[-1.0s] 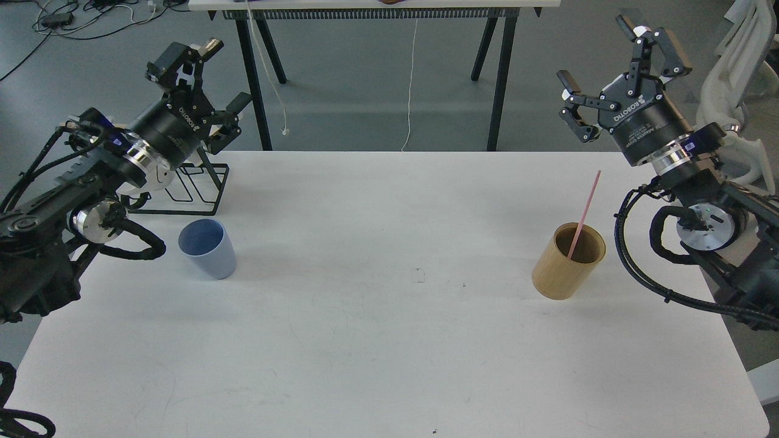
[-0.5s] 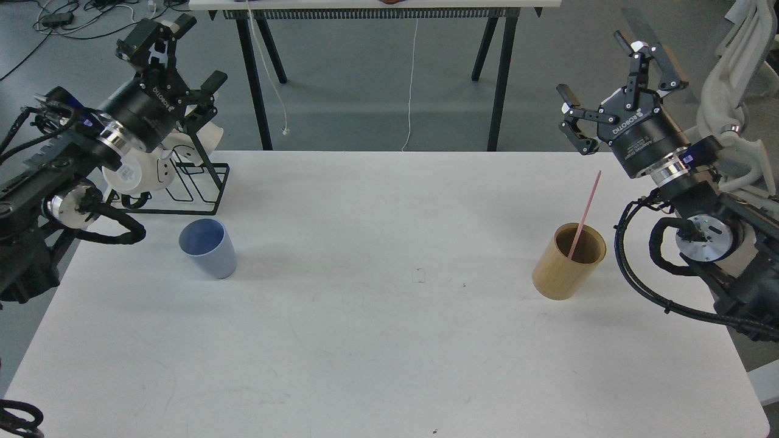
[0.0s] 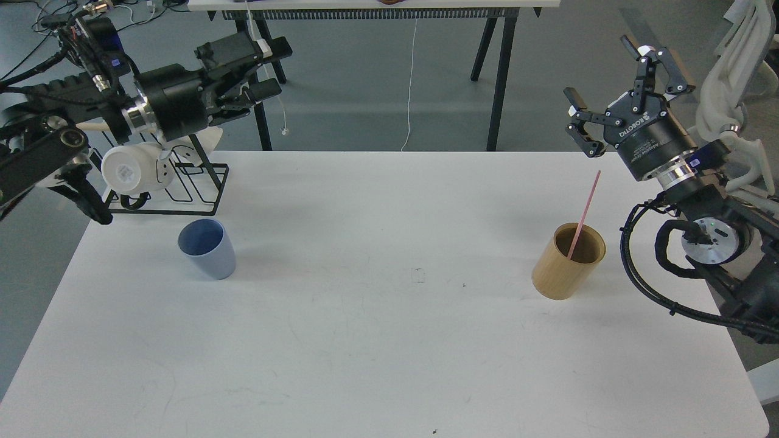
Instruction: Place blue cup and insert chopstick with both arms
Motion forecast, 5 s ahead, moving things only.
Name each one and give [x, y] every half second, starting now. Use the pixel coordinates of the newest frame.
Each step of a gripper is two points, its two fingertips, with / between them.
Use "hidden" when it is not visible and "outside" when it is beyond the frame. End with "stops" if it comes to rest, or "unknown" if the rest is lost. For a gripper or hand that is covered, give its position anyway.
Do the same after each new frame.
blue cup: [208, 248] [208, 248] [208, 248] [208, 248] [208, 248] [279, 203] [351, 190] [407, 252] [401, 255] stops
robot's left gripper: [287, 49]/[276, 85] [197, 205]/[157, 196] [186, 230]/[145, 224] [193, 243]/[164, 239] [184, 235]/[182, 234] [206, 218]/[206, 218] [344, 169]/[344, 169] [398, 228]/[398, 228] [387, 231]/[385, 228] [397, 233]/[381, 217] [378, 138]/[350, 146]
robot's right gripper: [625, 40]/[571, 87] [625, 51]/[572, 97] [629, 56]/[576, 102] [630, 56]/[578, 102] [630, 60]/[579, 106] [634, 59]/[582, 105] [727, 46]/[668, 90] [748, 65]/[690, 106] [746, 66]/[689, 107] [744, 65]/[687, 106] [676, 25]/[655, 75]

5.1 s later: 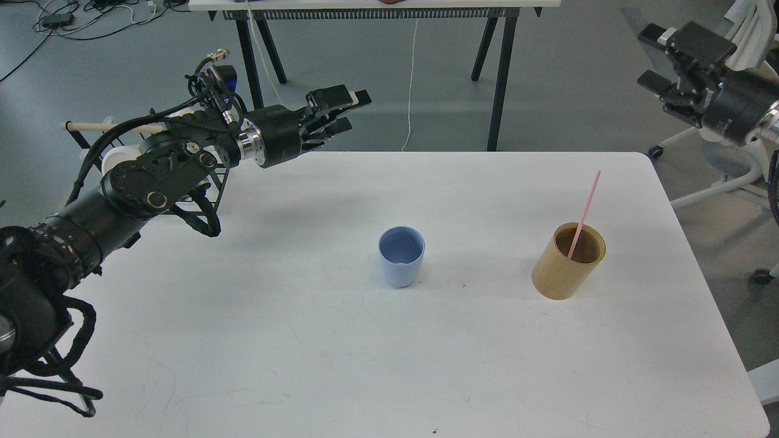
pink chopstick: [579, 229] [579, 229] [579, 229] [579, 229] [591, 203] [593, 171] [516, 119] [409, 174] [401, 200] [393, 224] [395, 225]
robot's left gripper: [369, 110]/[347, 131] [354, 72]/[349, 109] [353, 87]/[349, 124] [349, 96]/[344, 132] [349, 95]/[345, 131] [351, 95]/[347, 131] [319, 130]/[314, 165] [297, 140]/[293, 175] [298, 140]/[294, 175] [298, 140]/[294, 176] [296, 125]/[295, 162]
robot's right gripper: [657, 25]/[649, 71] [597, 132]/[632, 130] [560, 194]/[582, 192] [561, 203]/[575, 201] [579, 199]/[581, 199] [613, 134]/[614, 134] [518, 75]/[518, 75] [408, 140]/[408, 140] [398, 163]/[400, 163] [382, 185]/[409, 170] [410, 85]/[439, 86]

